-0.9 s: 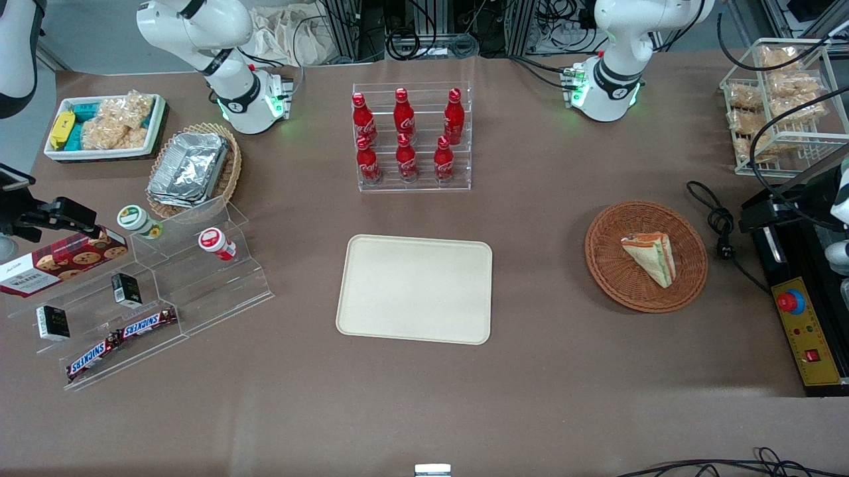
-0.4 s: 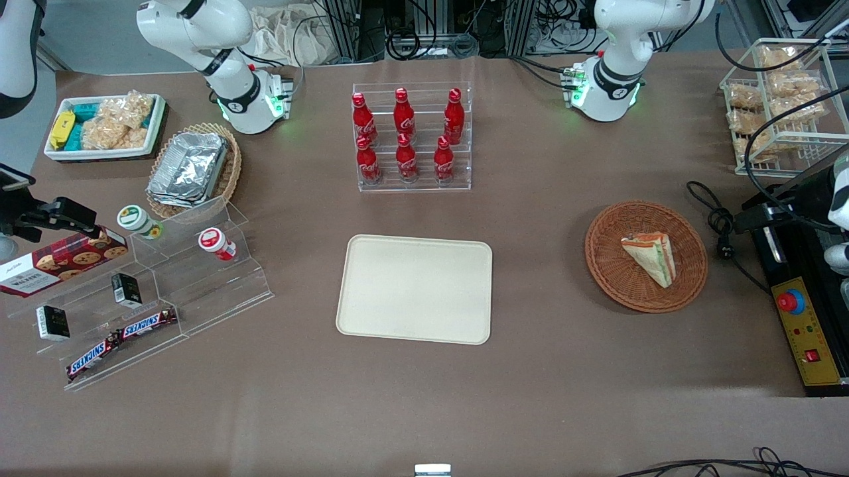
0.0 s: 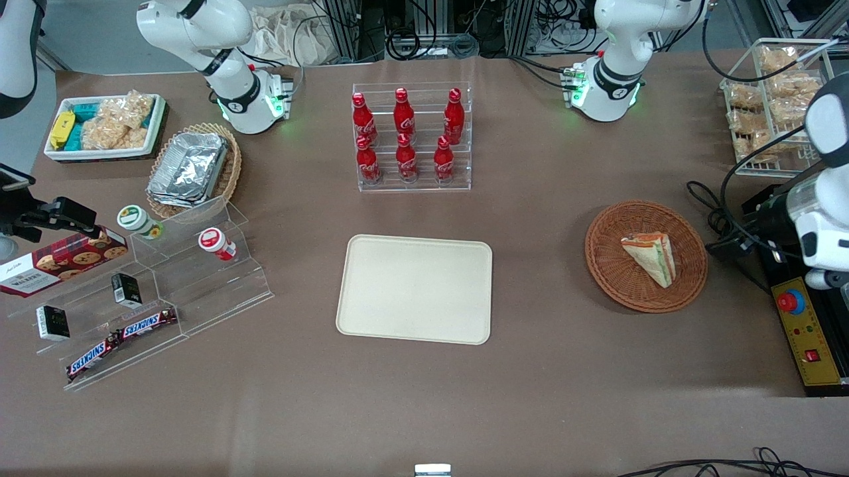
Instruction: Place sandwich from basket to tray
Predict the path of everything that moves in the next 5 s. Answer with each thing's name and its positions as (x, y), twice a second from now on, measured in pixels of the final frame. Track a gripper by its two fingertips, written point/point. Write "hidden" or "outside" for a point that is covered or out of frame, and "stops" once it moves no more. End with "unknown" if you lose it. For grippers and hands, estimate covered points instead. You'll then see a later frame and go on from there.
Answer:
wrapped triangular sandwich: (651, 256) (651, 256) (651, 256) (651, 256) (655, 256) (672, 257) (639, 263) (561, 283) hidden hidden hidden
gripper: (717, 258)/(750, 229) (682, 271)/(706, 244) (663, 264)/(685, 238) (651, 266)/(671, 242) (656, 268)/(667, 256) (680, 261)/(685, 255) (656, 265)/(664, 261) (540, 301)/(548, 300) (509, 315)/(517, 315) (484, 312)/(492, 312) (460, 298)/(467, 298)

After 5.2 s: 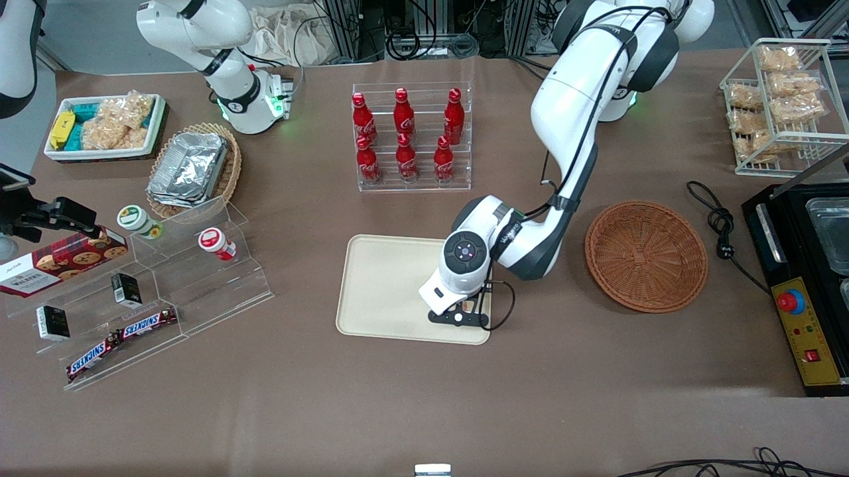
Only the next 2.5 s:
gripper: (454, 295)/(467, 296) (443, 295)/(482, 298) (532, 289)/(578, 283) (648, 295)/(693, 277) (656, 281)/(699, 264) (683, 248)/(731, 239)

